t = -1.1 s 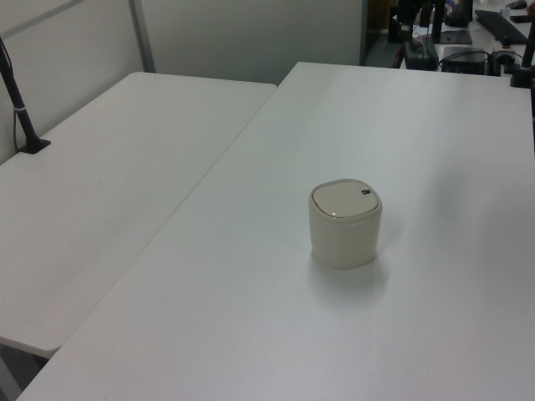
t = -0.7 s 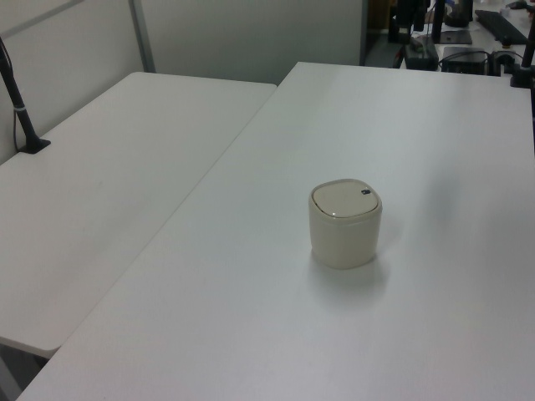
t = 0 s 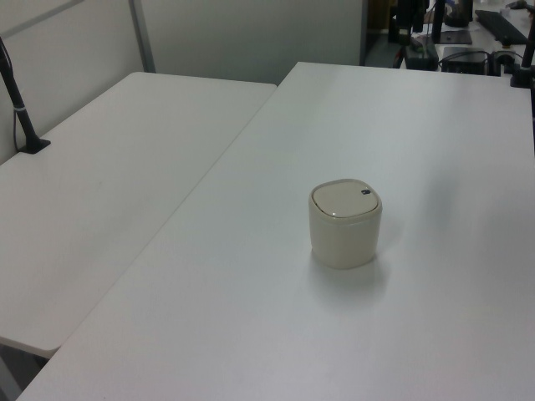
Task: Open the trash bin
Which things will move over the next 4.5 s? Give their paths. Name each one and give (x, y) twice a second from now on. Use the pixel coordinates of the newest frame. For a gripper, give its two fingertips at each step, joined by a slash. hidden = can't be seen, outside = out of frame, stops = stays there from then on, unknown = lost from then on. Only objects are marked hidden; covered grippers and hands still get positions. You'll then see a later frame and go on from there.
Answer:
cream trash bin lid: (345, 199) (345, 199) (345, 199) (345, 199) (345, 199) (345, 199) (346, 200) (347, 200) (348, 194) (330, 181)
gripper: (417, 33)/(405, 46) (403, 56)/(400, 59) (365, 86)/(365, 86) (345, 132)/(345, 132) (339, 180)/(339, 180) (351, 186)/(351, 186) (358, 191)/(358, 192) (359, 193)/(359, 194) (371, 172)/(371, 172) (401, 91)/(401, 95)

